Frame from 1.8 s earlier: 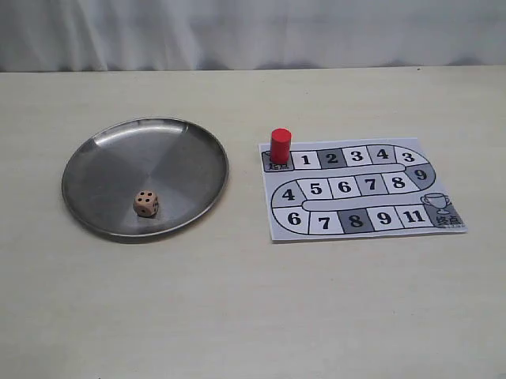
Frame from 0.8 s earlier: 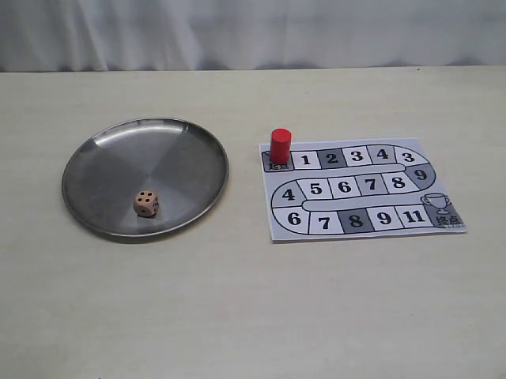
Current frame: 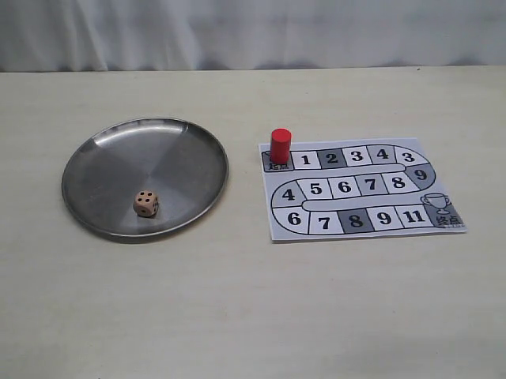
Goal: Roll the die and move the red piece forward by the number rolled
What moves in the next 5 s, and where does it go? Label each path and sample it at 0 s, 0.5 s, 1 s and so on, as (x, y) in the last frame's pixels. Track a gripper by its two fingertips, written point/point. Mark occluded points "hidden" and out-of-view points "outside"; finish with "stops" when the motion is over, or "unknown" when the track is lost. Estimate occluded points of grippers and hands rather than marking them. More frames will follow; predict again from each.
wooden die: (146, 204) (146, 204) hidden hidden hidden (349, 146) (346, 166) (362, 179) (366, 181) (366, 181) hidden
robot's right gripper: outside (276, 135)/(279, 134) (144, 184)/(180, 164) (131, 208)/(166, 186) (135, 204)/(157, 189) (267, 102)/(291, 91) (337, 161)/(359, 154) (325, 153)/(370, 140) (315, 115)/(364, 107) (278, 127)/(319, 120) (336, 154)/(375, 134)

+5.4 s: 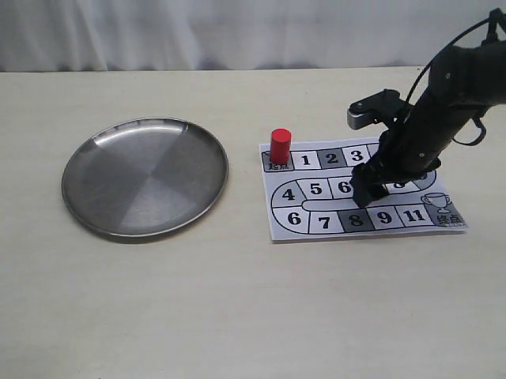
red cylindrical game piece: (280, 146) (280, 146) (280, 146) (280, 146) (280, 143) (281, 126) (309, 112) (312, 142) (316, 120) (323, 130) (329, 140)
robot's right gripper: (358, 200)/(397, 181) (359, 208)/(397, 188) (344, 181)/(383, 165) (265, 143)/(300, 121) (264, 153)/(295, 133) (271, 129)/(289, 118) (300, 131)/(318, 121) (300, 155)/(318, 145) (306, 98)/(326, 87) (329, 89)/(349, 79) (323, 156)/(341, 147)

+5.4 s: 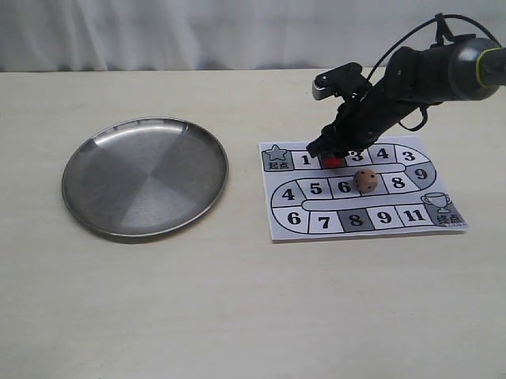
robot's right gripper: (322, 158)/(341, 150) (323, 156)/(341, 148) (320, 162)/(346, 152) (344, 53)/(360, 48) (485, 48)/(489, 47) outside outside outside outside stops

